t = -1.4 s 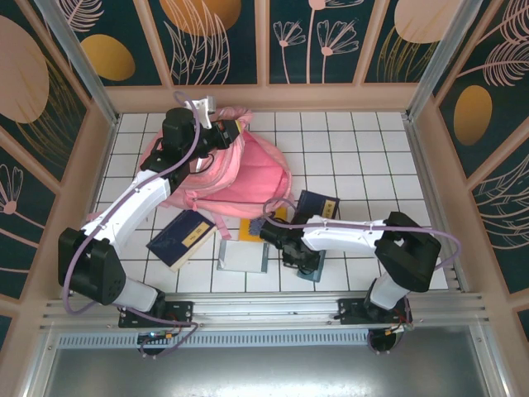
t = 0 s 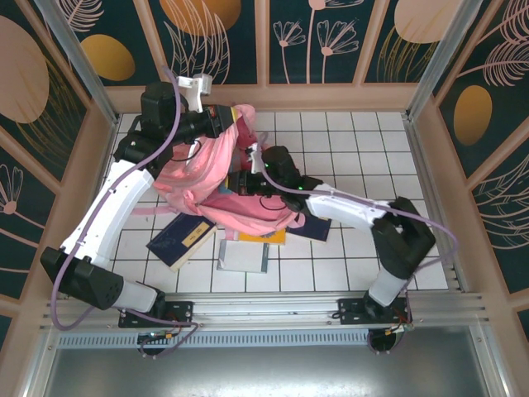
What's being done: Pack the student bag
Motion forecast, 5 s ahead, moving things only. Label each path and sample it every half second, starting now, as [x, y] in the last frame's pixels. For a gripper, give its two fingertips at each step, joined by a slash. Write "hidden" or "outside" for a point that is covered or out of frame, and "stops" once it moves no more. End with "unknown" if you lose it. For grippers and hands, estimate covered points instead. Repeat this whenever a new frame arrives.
pink backpack: [222, 171] [221, 167] [221, 164] [216, 159] [208, 160] [203, 159] stops
white notebook with gray edges: [243, 256] [243, 256] [243, 256] [243, 256] [243, 256] [246, 256] [259, 255] [262, 255] stops
robot's left gripper: [235, 111]/[235, 111] [233, 107]/[233, 107] [228, 103]/[229, 103] [213, 96]/[214, 96] [221, 117]/[222, 117] [228, 122]/[228, 122] [235, 128]/[238, 127] [225, 139]/[236, 138] [234, 241]/[243, 240] [241, 250]/[248, 250] [242, 250]/[249, 249]
robot's right gripper: [226, 182]/[227, 182] [191, 172]/[202, 175] [209, 169]/[223, 170] [238, 181]/[253, 175] [231, 254]/[240, 246] [245, 264]/[254, 258] [258, 260]/[269, 255] [277, 249]/[291, 248] [280, 255]/[293, 259] [278, 256]/[291, 261] [275, 255]/[287, 260]

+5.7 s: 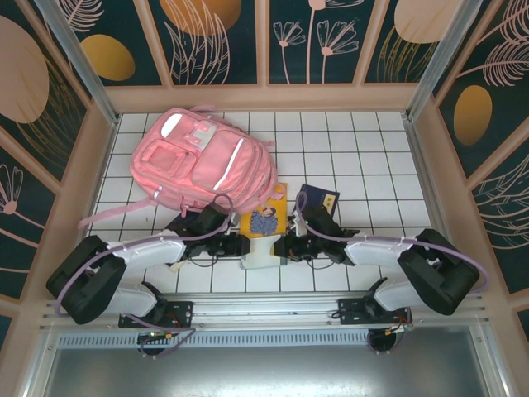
white notebook with gray edges: [264, 252] [268, 224] [268, 211] [269, 209] [278, 203] [289, 195] [300, 187] [306, 186] [309, 186] stops
robot's left gripper: [241, 249]/[250, 249] [239, 218]/[255, 219] [251, 204]/[258, 209] [253, 205]/[253, 205] [252, 204]/[252, 205] [251, 200]/[254, 202] [224, 150]/[239, 149] [231, 156]/[243, 155] [231, 169]/[243, 168] [222, 164]/[236, 162] [235, 174]/[236, 174]
robot's right gripper: [272, 252]/[275, 253] [277, 224]/[279, 224] [279, 214]/[280, 213] [280, 210]/[284, 206] [279, 208]/[280, 206] [279, 209]/[280, 208] [305, 191]/[308, 192] [316, 191]/[320, 191] [316, 193]/[319, 193] stops

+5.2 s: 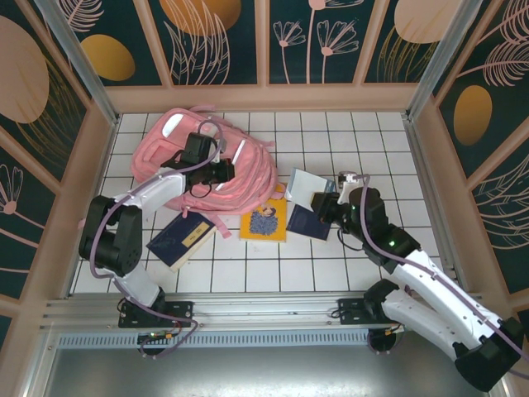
pink backpack: [203, 161] [212, 160] [215, 161] [215, 164] [214, 162] [215, 166] [217, 171] stops
white notebook with gray edges: [310, 191] [304, 180] [265, 160] hidden hidden hidden hidden hidden hidden hidden hidden
robot's left gripper: [232, 172]/[233, 172] [201, 133]/[201, 133] [202, 132]/[203, 132] [206, 134]/[206, 133] [201, 130]/[202, 130] [199, 132]/[200, 132] [208, 135]/[217, 135] [280, 163]/[291, 168] [295, 211]/[304, 215] [292, 223]/[299, 227] [293, 224]/[298, 226]
robot's right gripper: [313, 196]/[317, 196] [308, 184]/[311, 185] [271, 163]/[273, 164] [212, 168]/[214, 170] [180, 161]/[197, 171] [223, 173]/[241, 178] [295, 174]/[317, 184] [336, 197]/[355, 212] [324, 199]/[338, 212] [321, 201]/[332, 212] [321, 206]/[322, 207]

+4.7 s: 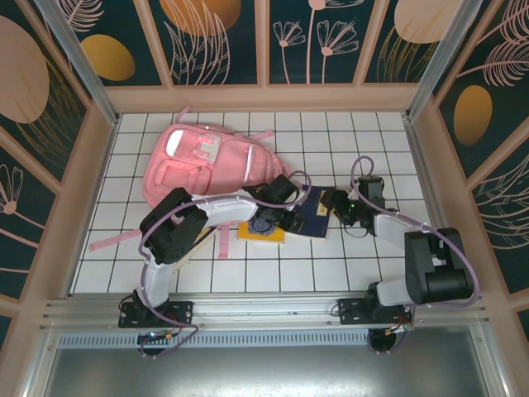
thin navy book with yellow label: [310, 212] [309, 210] [313, 189] [297, 181] [288, 177] [277, 162] [264, 143] [266, 142] [289, 148] [329, 171] [330, 176]
robot's left gripper: [293, 223]/[298, 226] [292, 223]/[298, 226] [270, 174]/[284, 177] [274, 170]/[286, 171] [283, 169]/[284, 170] [269, 158]/[270, 159] [254, 137]/[254, 137] [250, 139]/[250, 139] [233, 134]/[248, 133] [243, 158]/[252, 157] [246, 173]/[255, 172]
robot's right gripper: [322, 200]/[330, 209] [324, 208]/[324, 208] [328, 189]/[328, 189] [311, 178]/[312, 178] [306, 176]/[306, 176] [298, 179]/[309, 182] [278, 172]/[282, 174] [276, 146]/[276, 146] [310, 149]/[312, 150] [339, 175]/[340, 176] [339, 178]/[341, 179]

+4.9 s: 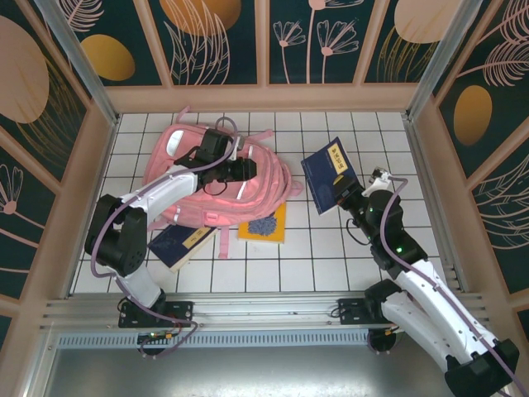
pink backpack: [216, 175] [216, 175] [216, 175] [221, 168] [222, 172] [231, 175] [230, 173] [223, 166] [209, 158] [204, 161] [202, 160]
thin navy book with yellow label: [331, 175] [330, 177] [330, 178] [324, 179] [283, 179] hidden hidden hidden hidden hidden hidden
thick navy book with yellow label: [182, 238] [182, 238] [182, 238] [184, 242] [188, 249] stops
robot's left gripper: [246, 171]/[255, 171] [248, 174]/[256, 173] [253, 175]/[253, 175] [220, 138]/[220, 138] [228, 139]/[229, 139] [229, 143]/[229, 143] [229, 142]/[229, 142] [214, 129]/[215, 129] [204, 115]/[209, 113] [226, 161]/[239, 159] [240, 211]/[254, 207]
robot's right gripper: [339, 178]/[341, 179] [339, 179]/[340, 180] [336, 181]/[338, 182] [333, 178]/[335, 179] [294, 174]/[295, 175] [239, 161]/[240, 162] [213, 155]/[221, 164] [260, 136]/[274, 142] [287, 171]/[304, 175] [286, 194]/[302, 198] [284, 209]/[298, 216]

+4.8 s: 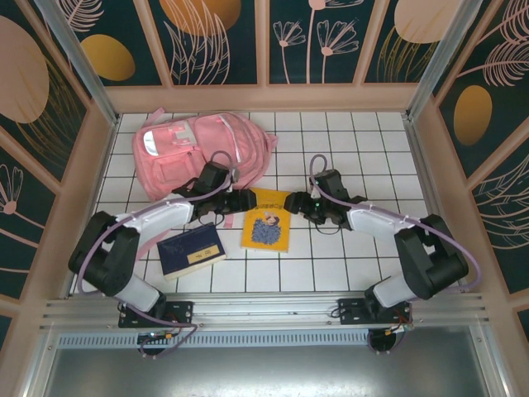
yellow picture book: [267, 220] [269, 218] [271, 217] [273, 216] [276, 214] [279, 208] [282, 203] [281, 194] [277, 181] [272, 160] [269, 146]
robot's left gripper: [240, 205]/[254, 202] [245, 213]/[259, 208] [254, 209]/[263, 205] [260, 209]/[260, 209] [265, 206]/[266, 206] [269, 201]/[269, 201] [260, 196]/[271, 195] [265, 184]/[267, 188] [264, 183]/[264, 184] [248, 150]/[248, 151] [251, 148]/[250, 148]
robot's right gripper: [286, 206]/[301, 212] [282, 212]/[296, 219] [281, 211]/[292, 218] [281, 211]/[292, 218] [285, 212]/[297, 222] [281, 207]/[286, 212] [287, 203]/[288, 204] [285, 196]/[285, 195] [283, 193]/[286, 189] [298, 188]/[300, 179] [293, 169]/[293, 164]

